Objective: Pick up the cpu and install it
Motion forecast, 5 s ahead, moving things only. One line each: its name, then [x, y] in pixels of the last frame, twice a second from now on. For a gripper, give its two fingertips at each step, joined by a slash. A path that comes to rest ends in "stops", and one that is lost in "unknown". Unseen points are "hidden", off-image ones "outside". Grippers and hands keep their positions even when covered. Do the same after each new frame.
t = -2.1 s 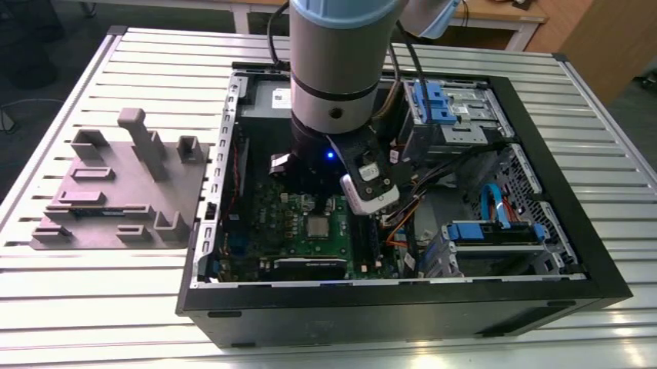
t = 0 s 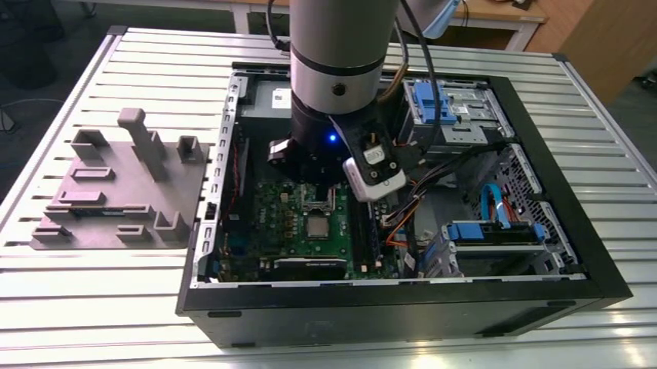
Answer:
gripper: [324, 197]/[324, 197] [324, 197]/[324, 197] [324, 197]/[323, 197] [323, 197]/[323, 197] [322, 197]/[322, 197] [322, 197]/[322, 197] [322, 197]/[322, 197] [323, 197]/[323, 197] [330, 196]/[329, 196] [336, 191]/[336, 191] [339, 189]/[339, 190]

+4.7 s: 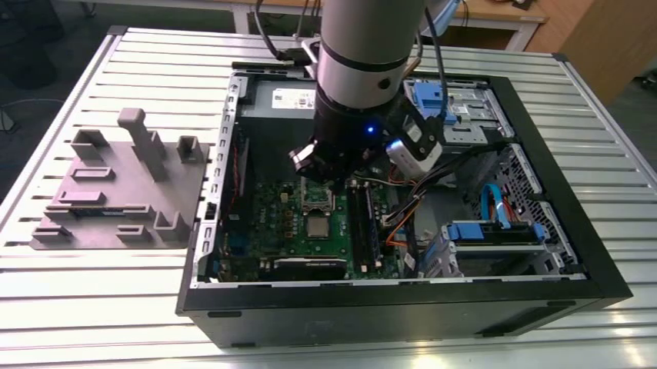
gripper: [338, 190]/[338, 190] [339, 189]/[339, 190] [338, 190]/[338, 190] [338, 191]/[337, 191] [337, 192]/[337, 192] [337, 183]/[336, 183] [336, 183]/[336, 183] [344, 184]/[344, 184] [353, 185]/[353, 185] stops

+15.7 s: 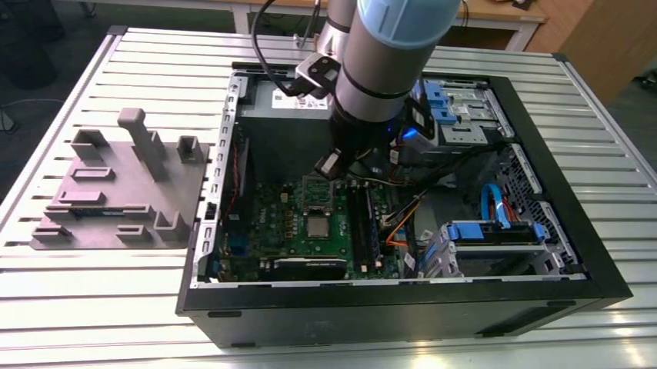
gripper: [342, 174]/[342, 174] [341, 173]/[341, 173] [340, 172]/[340, 172] [340, 171]/[340, 171] [340, 170]/[340, 170] [340, 171]/[340, 171] [339, 175]/[339, 175] [338, 178]/[337, 178] [337, 182]/[337, 182] [337, 185]/[336, 185] [337, 189]/[337, 189]

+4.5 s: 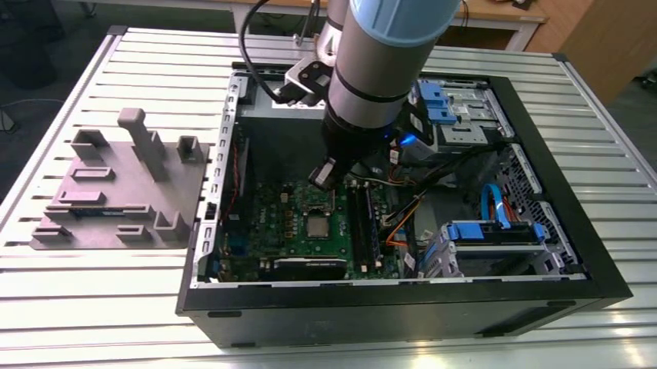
metal CPU socket load plate: [317, 199] [317, 206] [317, 214] [317, 222] [317, 228] stops
gripper: [337, 185]/[336, 185] [337, 189]/[337, 189] [337, 193]/[337, 193] [335, 195]/[335, 195] [332, 198]/[332, 199] [331, 199]/[331, 199] [331, 199]/[331, 199] [331, 199]/[331, 199] [335, 199]/[335, 199] [349, 198]/[349, 198] [357, 194]/[357, 194]

